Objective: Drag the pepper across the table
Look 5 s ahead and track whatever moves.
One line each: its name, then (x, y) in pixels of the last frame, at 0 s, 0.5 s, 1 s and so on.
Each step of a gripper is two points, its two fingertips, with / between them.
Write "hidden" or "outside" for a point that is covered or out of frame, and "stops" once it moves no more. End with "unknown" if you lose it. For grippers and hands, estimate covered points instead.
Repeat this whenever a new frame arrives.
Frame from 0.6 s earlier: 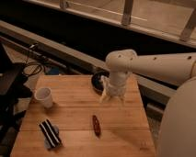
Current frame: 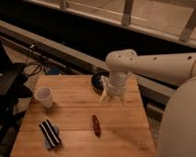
robot's right gripper: (102, 105)/(122, 105) (102, 105)/(122, 106) (102, 105)/(122, 106) (99, 107)/(120, 107) (96, 110)/(117, 109) (92, 115)/(113, 112) (91, 119)/(112, 116) (91, 123)/(112, 119) (90, 126)/(111, 122) (88, 128)/(109, 124) (87, 129)/(108, 125)

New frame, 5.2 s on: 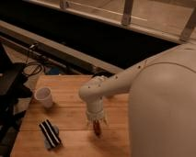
dark red pepper: (96, 126) (96, 126) (95, 125) (94, 125) (93, 125) (92, 125) (91, 125) (90, 124) (89, 124) (88, 124) (88, 123)
robot's right gripper: (87, 130)/(107, 126) (89, 127)/(109, 124) (90, 126)/(109, 123) (89, 126)/(108, 123) (88, 127)/(107, 124) (90, 127)/(103, 125) (89, 127)/(99, 125) (88, 126)/(94, 125) (85, 126)/(91, 125) stops

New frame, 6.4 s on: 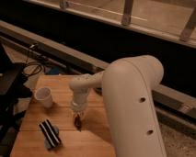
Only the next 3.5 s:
dark red pepper: (78, 121) (70, 123) (63, 124) (58, 125) (51, 128) (44, 129) (40, 130) (39, 130)
black and white striped sock: (51, 135) (51, 135) (51, 135) (50, 136) (45, 139) (43, 141) stops
robot's right gripper: (74, 121)/(79, 120) (63, 122)/(69, 120) (58, 124)/(64, 122) (52, 125)/(58, 123) (45, 128)/(51, 125) (36, 130)/(42, 127) (33, 130)/(40, 127) (32, 131)/(38, 128)

